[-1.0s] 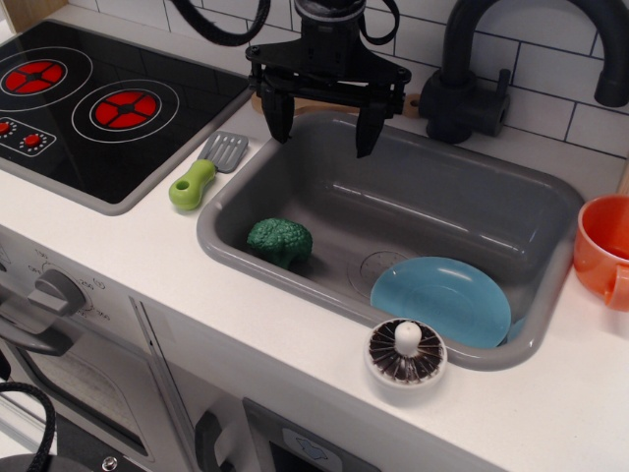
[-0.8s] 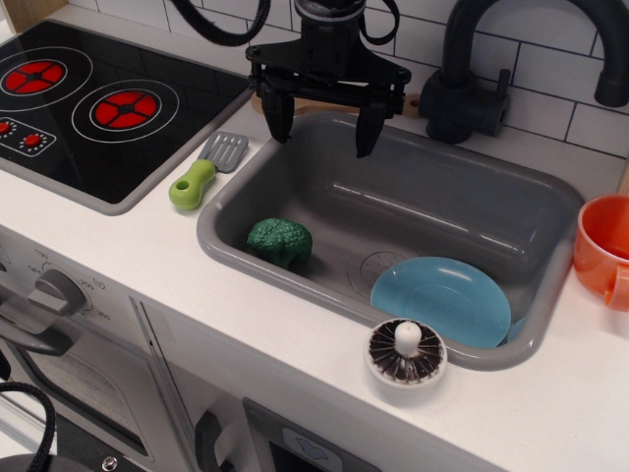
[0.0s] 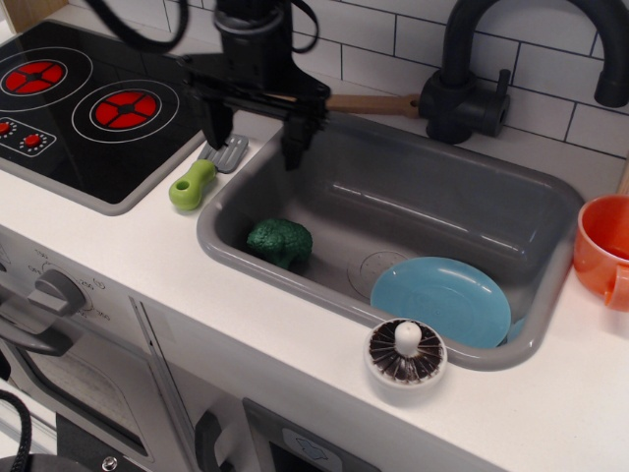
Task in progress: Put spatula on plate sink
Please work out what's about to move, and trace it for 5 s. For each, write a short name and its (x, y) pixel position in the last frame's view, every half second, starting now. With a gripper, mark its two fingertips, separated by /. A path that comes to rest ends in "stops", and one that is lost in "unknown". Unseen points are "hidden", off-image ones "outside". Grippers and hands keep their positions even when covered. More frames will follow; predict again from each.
green-handled spatula: (208, 170) (208, 170) (208, 170) (208, 170) (210, 170) (218, 146) (225, 122) (318, 148) (402, 237) (428, 279) (441, 292)
black robot gripper: (217, 148)/(292, 169) (175, 148)/(246, 171) (155, 166)/(226, 189) (149, 186)/(217, 208) (174, 201)/(228, 220) (187, 182)/(235, 196) (200, 163)/(243, 172) (293, 194)/(338, 200) (372, 286)/(419, 297) (395, 314)/(450, 325) (391, 292)/(483, 302)

